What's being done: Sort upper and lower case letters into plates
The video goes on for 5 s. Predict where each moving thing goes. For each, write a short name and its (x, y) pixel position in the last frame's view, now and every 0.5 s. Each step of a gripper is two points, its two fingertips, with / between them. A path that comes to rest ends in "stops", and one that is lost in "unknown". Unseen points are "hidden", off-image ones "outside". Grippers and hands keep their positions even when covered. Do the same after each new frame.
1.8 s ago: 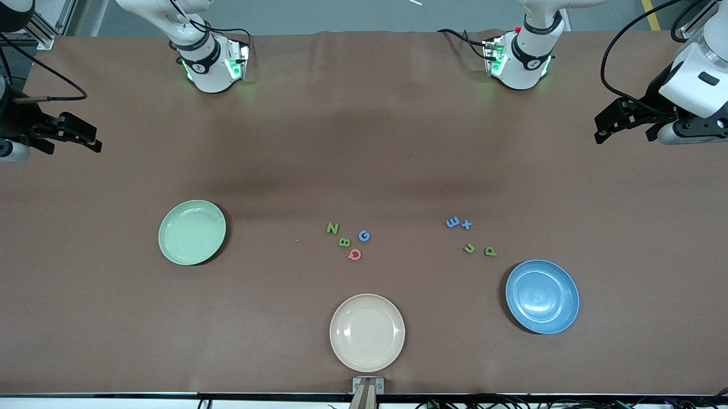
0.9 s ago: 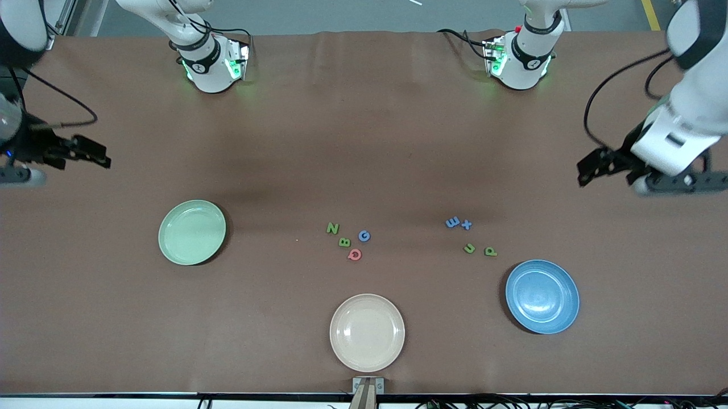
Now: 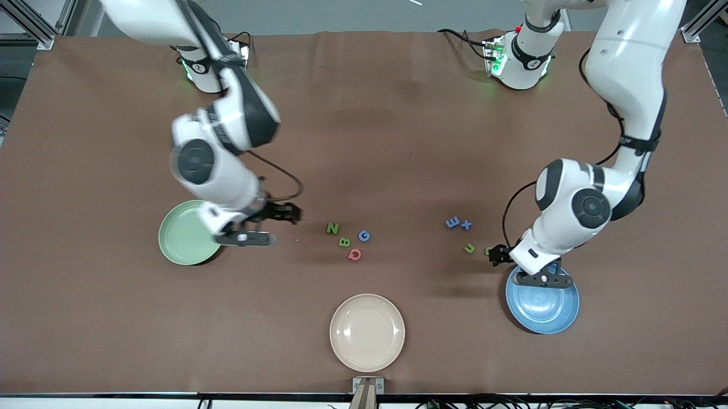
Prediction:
red letter Q: (355, 254) (355, 254) (355, 254) hidden hidden hidden (258, 272) (202, 231) hidden hidden (204, 231)
robot's left gripper: (495, 263)/(527, 265) (491, 263)/(517, 265) (488, 256)/(511, 258) (485, 251)/(505, 253) (486, 250)/(504, 252) (487, 251)/(499, 252) (492, 257)/(504, 258) (524, 268)/(537, 269) (548, 274)/(561, 275) (534, 280)/(565, 282) (469, 266)/(501, 263)
robot's right gripper: (262, 219)/(296, 220) (321, 228)/(352, 231) (334, 243)/(363, 247) (340, 249)/(364, 252) (348, 253)/(359, 254) (314, 266)/(325, 266) (232, 264)/(244, 263) (196, 232)/(206, 230) (189, 227)/(211, 223) (259, 226)/(289, 230) (312, 224)/(339, 232)

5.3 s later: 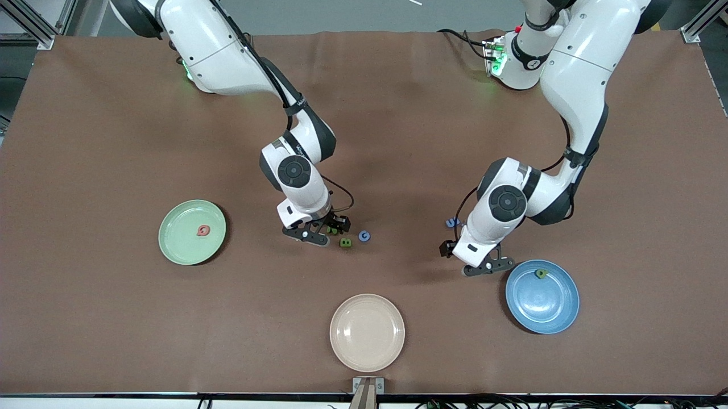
green letter N: (332, 228) (332, 228) hidden hidden hidden (185, 225) stops
robot's left gripper: (450, 254)/(479, 248) (460, 253)/(481, 241) (463, 251)/(478, 242) (466, 249)/(474, 244) (486, 268)/(494, 264) (537, 281)/(546, 278) (526, 283)/(542, 277) (499, 268)/(528, 257) (481, 245)/(506, 233) (468, 239)/(487, 224) (462, 232)/(478, 220)
robot's right gripper: (317, 224)/(342, 230) (320, 224)/(340, 229) (324, 228)/(334, 230) (248, 247)/(259, 247) (177, 232)/(187, 230) (177, 225)/(194, 222) (214, 225)/(245, 226) (297, 227)/(327, 232) (321, 239)/(349, 247) (330, 241)/(356, 248) (336, 242)/(355, 247)

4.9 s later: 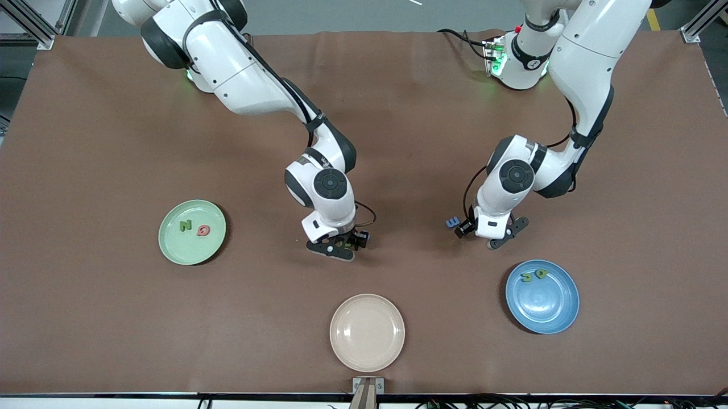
robot's left gripper: (463, 233)/(479, 220) (463, 230)/(476, 221) (463, 227)/(470, 222) (472, 236)/(479, 231) (517, 265)/(525, 261) (548, 276)/(556, 273) (551, 279)/(562, 276) (549, 282)/(574, 274) (520, 280)/(548, 268) (466, 253)/(492, 239) (444, 235)/(466, 224)
robot's right gripper: (335, 241)/(357, 247) (336, 245)/(347, 247) (252, 260)/(264, 260) (175, 247)/(187, 244) (182, 243)/(193, 240) (190, 242)/(219, 238) (289, 224)/(319, 228) (328, 230)/(357, 237) (346, 232)/(373, 240) (357, 235)/(368, 239) (337, 243)/(348, 246)

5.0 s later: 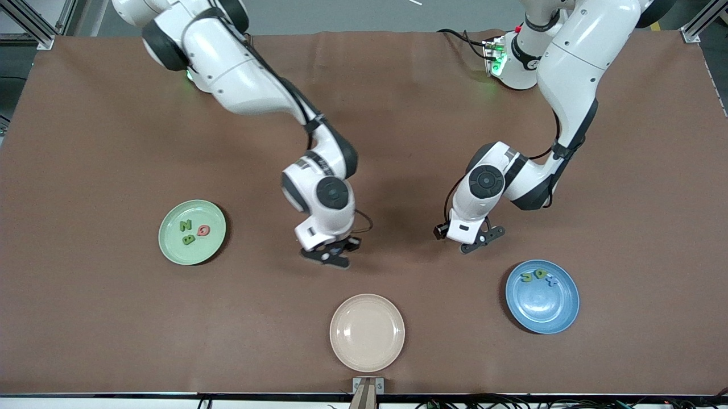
robot's left gripper: (444, 234)/(465, 223) (442, 227)/(459, 219) (445, 225)/(456, 220) (465, 253)/(477, 248) (522, 279)/(536, 276) (537, 289)/(550, 287) (536, 297)/(556, 293) (550, 288)/(585, 282) (599, 245)/(641, 234) (608, 189)/(655, 180) (608, 160)/(657, 155)
robot's right gripper: (331, 246)/(342, 249) (229, 249)/(241, 249) (197, 229)/(208, 228) (199, 221)/(209, 220) (192, 218)/(206, 216) (150, 216)/(183, 213) (113, 210)/(151, 207) (82, 202)/(122, 202) (72, 200)/(112, 200) (75, 194)/(117, 192) (76, 183)/(118, 182)

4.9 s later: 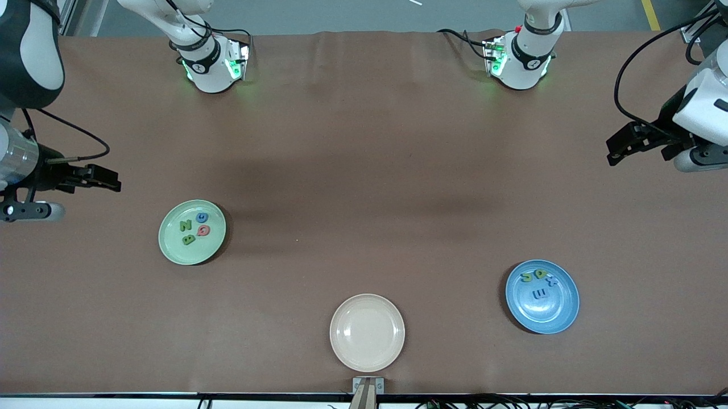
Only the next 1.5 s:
robot's left gripper: (610, 165)/(660, 159) (597, 146)/(645, 142) (593, 138)/(641, 134) (596, 138)/(644, 134)
robot's right gripper: (77, 189)/(119, 188) (73, 158)/(116, 157) (76, 147)/(119, 145) (70, 147)/(114, 146)

